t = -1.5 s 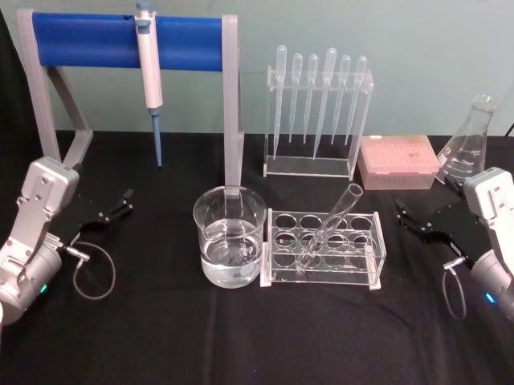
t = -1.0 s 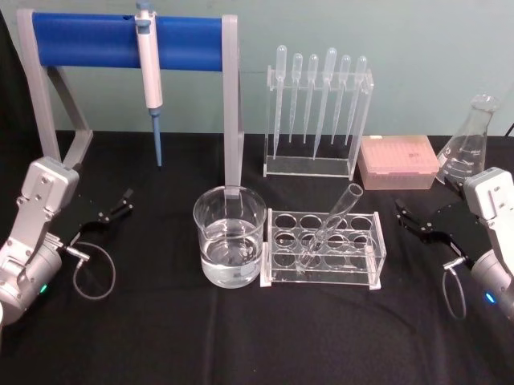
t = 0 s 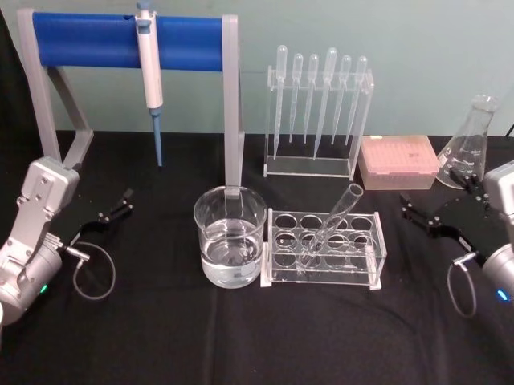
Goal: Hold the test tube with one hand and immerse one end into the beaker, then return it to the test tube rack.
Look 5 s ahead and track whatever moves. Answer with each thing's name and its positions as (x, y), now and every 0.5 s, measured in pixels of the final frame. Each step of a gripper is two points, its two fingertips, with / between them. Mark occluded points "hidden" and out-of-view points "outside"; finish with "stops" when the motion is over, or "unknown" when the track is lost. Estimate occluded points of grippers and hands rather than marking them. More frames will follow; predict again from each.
glass test tube: (328, 228) (328, 228) (328, 228) (328, 228) (328, 228) (328, 229) (327, 230) (326, 231) (328, 218) (340, 186) (346, 165)
robot's right gripper: (404, 199)/(450, 175) (413, 222)/(455, 194) (371, 251)/(406, 219) (334, 243)/(369, 213) (318, 230)/(354, 201) (320, 228)/(352, 202) (328, 221)/(344, 208) (334, 219)/(342, 212) (334, 205)/(342, 198) (344, 169)/(351, 161) (352, 147)/(358, 139)

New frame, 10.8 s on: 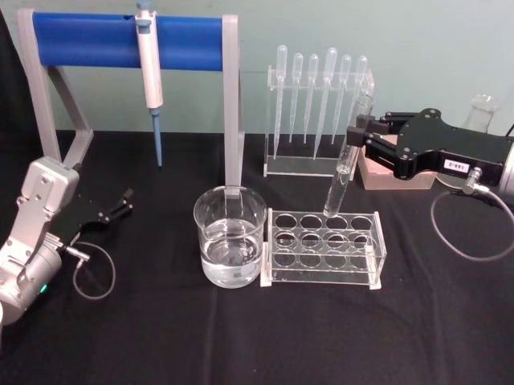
glass test tube: (349, 156) (349, 156) (339, 152) (284, 136) (249, 160) (232, 189) (232, 208) (233, 213) stops
robot's right gripper: (352, 138)/(359, 129) (352, 138)/(359, 129) (351, 137)/(357, 128) (284, 116)/(290, 105) (238, 143)/(243, 132) (229, 182)/(234, 171) (229, 203)/(235, 193) stops

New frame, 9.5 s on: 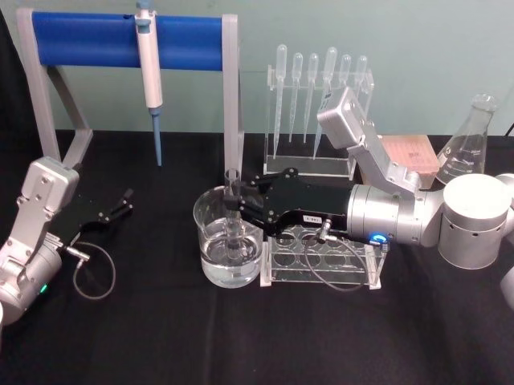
glass test tube: (234, 213) (234, 213) (234, 213) (234, 213) (232, 197) (252, 168) (291, 164) (320, 183) (326, 200) (324, 213) (321, 223)
robot's right gripper: (231, 204)/(236, 193) (231, 204)/(236, 193) (231, 204)/(236, 193) (231, 204)/(236, 193) (229, 186)/(235, 176) (247, 151)/(253, 139) (292, 148)/(299, 135) (331, 176)/(338, 164) (328, 188)/(334, 178) (325, 202)/(332, 192) (322, 212)/(329, 203)

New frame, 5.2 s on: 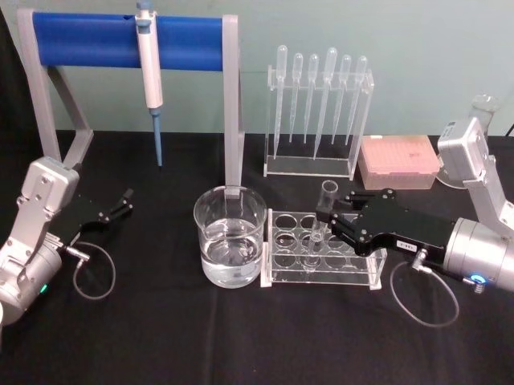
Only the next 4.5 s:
robot's right gripper: (321, 215)/(328, 205) (321, 215)/(328, 205) (313, 224)/(333, 195) (319, 194)/(353, 150) (385, 150)/(434, 122) (415, 175)/(467, 161) (411, 180)/(462, 166) stops

